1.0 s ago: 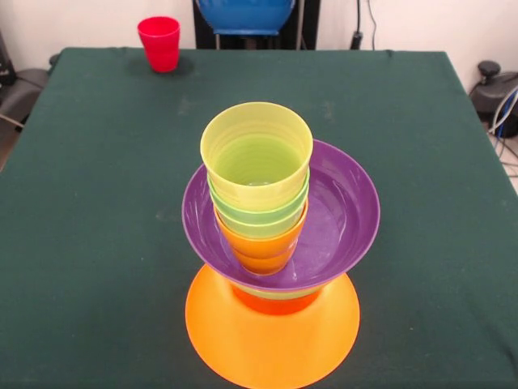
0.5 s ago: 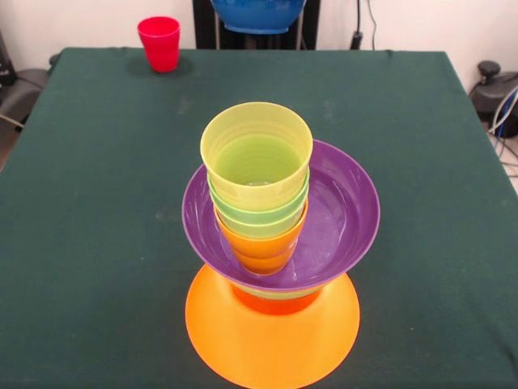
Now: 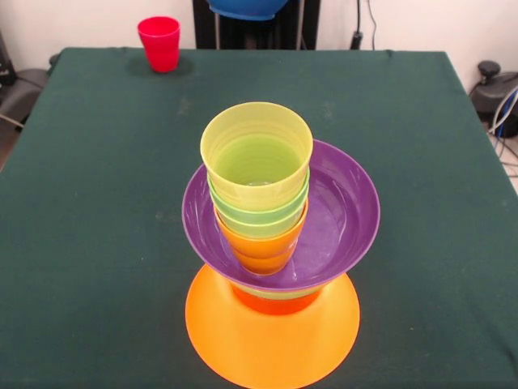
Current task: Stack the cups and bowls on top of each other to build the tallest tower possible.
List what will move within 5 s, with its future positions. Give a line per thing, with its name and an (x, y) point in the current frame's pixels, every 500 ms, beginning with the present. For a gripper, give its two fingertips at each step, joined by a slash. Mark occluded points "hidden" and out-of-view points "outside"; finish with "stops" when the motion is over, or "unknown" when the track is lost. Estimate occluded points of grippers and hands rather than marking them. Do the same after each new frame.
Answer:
blue bowl: (248, 2) (260, 7) (286, 15) (316, 14) (342, 9) (356, 11) (363, 11) (352, 8) (341, 8) (341, 12) (347, 16)
gripper: outside outside (346, 20)/(346, 20) (386, 11)/(386, 11) outside outside outside outside outside outside outside

